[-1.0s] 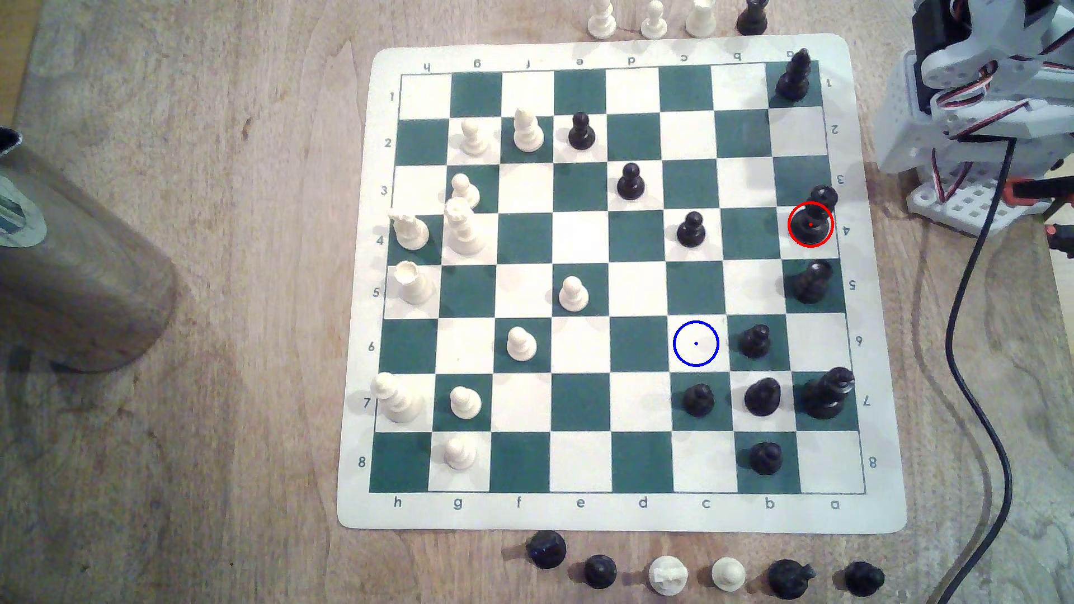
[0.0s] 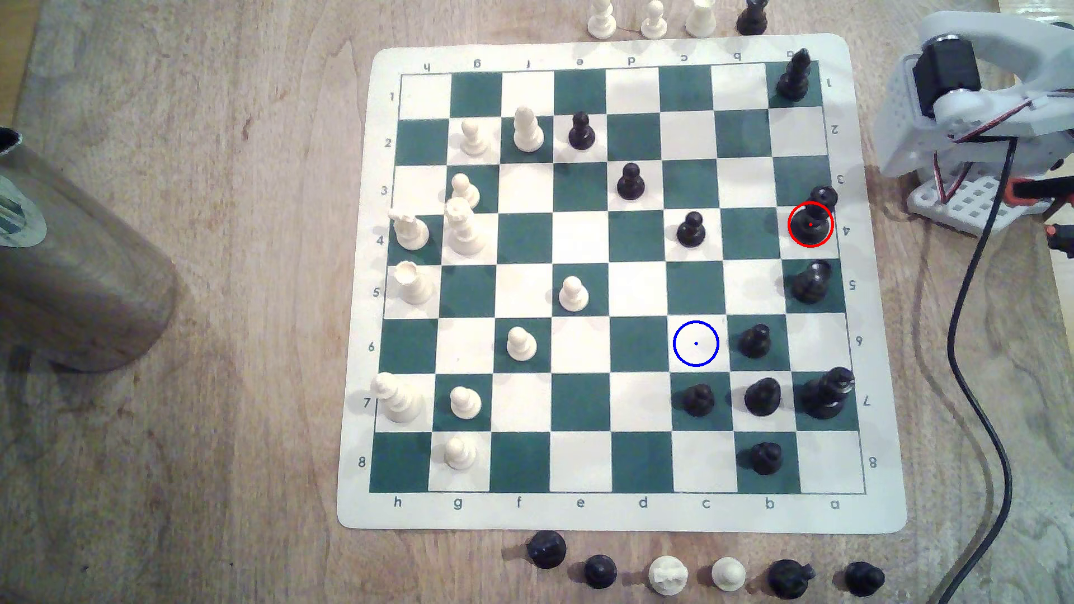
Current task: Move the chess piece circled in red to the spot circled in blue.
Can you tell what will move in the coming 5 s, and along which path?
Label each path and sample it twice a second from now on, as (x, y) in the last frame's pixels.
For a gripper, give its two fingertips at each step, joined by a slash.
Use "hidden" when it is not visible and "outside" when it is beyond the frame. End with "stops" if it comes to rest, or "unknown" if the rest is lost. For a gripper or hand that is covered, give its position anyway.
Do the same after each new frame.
tall black chess piece: (814, 215) (814, 215) (814, 215) (814, 215) (814, 215) (814, 215) (813, 203) (820, 186) (766, 237) (715, 304) (703, 325)
gripper: outside (773, 60)/(771, 46) (831, 148)/(820, 123) (821, 182)/(801, 146) (832, 192)/(811, 159) (822, 201)/(804, 171) (826, 204)/(814, 185) (837, 199)/(831, 190) (774, 213)/(767, 203) (723, 319)/(715, 310) (703, 342)/(695, 333)

